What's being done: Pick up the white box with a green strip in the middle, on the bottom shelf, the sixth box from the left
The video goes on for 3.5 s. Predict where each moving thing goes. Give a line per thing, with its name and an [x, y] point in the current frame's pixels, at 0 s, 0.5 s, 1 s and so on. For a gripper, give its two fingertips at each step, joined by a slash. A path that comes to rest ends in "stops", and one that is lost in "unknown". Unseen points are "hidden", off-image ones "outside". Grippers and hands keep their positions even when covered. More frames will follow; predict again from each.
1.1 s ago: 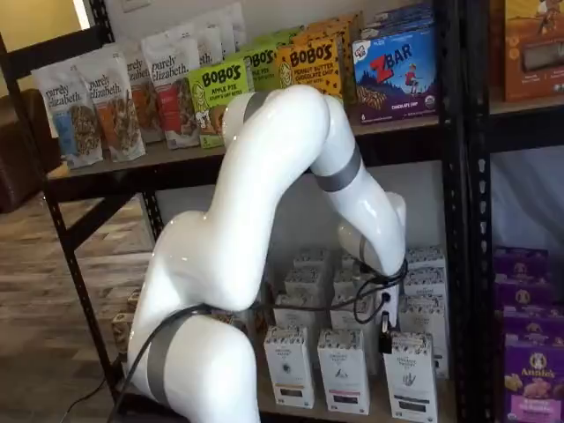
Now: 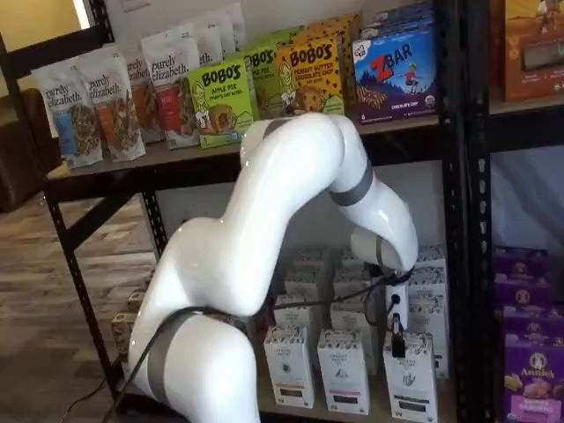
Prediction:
white box with green strip: [411, 378] [411, 378] [411, 378] [410, 379] [410, 380] [410, 381] [402, 381] [392, 381]
gripper: [399, 353]/[400, 325] [405, 360]/[406, 333] [406, 369]/[407, 343] [406, 371]/[407, 344] [407, 369]/[407, 349] [407, 368]/[407, 352] [404, 365]/[405, 349] [389, 365]/[390, 348]

